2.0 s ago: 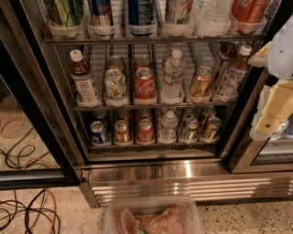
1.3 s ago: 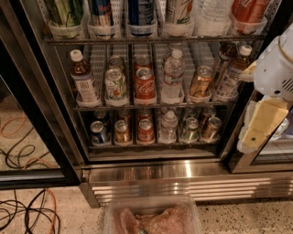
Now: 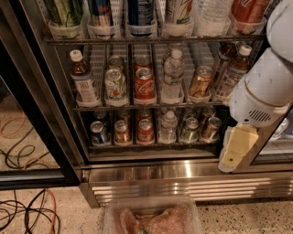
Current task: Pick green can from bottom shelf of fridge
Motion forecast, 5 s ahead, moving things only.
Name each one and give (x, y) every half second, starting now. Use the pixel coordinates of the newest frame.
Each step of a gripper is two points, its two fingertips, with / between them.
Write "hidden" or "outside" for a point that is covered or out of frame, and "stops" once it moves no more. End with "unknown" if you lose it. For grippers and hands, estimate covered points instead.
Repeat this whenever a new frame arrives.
robot gripper: (225, 169)/(223, 103) (211, 169)/(214, 112) (204, 170)/(209, 117) (202, 173)/(207, 120) (196, 181)/(203, 130) (189, 186)/(198, 136) (187, 188)/(196, 138) (187, 186)/(200, 140) (189, 183)/(204, 140) (188, 182)/(205, 141) (186, 179)/(207, 143)

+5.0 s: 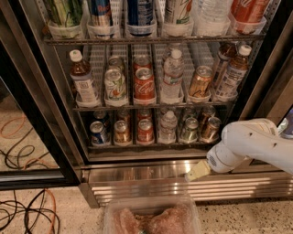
robot gripper: (186, 179)/(207, 143) (185, 174)/(209, 143) (182, 173)/(208, 147) (177, 172)/(205, 152) (173, 172)/(202, 153) (173, 170)/(204, 153) (173, 165)/(205, 152) (171, 163)/(205, 150) (171, 159)/(203, 148) (172, 156)/(203, 147) (172, 154)/(203, 145)

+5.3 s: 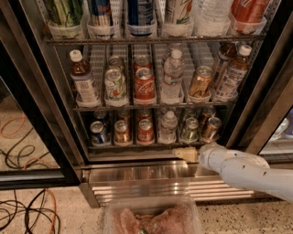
robot gripper: (173, 152)/(203, 144) (175, 146)/(201, 140) (176, 141)/(200, 136) (175, 139)/(199, 135) (175, 137)/(198, 132) (175, 133)/(199, 129) (176, 131)/(199, 128) (178, 129)/(200, 126) (179, 127)/(201, 125) stops

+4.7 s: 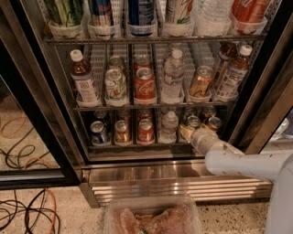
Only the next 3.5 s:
green soda can: (191, 128) (192, 128) (193, 128) (192, 132) (190, 135) (184, 140) (178, 145) (175, 156)
green soda can: (187, 119) (187, 120) (187, 120) (188, 123) (188, 126) (189, 127) stops
robot gripper: (180, 126)/(202, 124) (181, 126)/(203, 124) (182, 127)/(205, 124) (181, 130)/(203, 127) (180, 134)/(201, 130) (174, 139)/(194, 136) (167, 144)/(188, 141) (165, 153)/(185, 151)

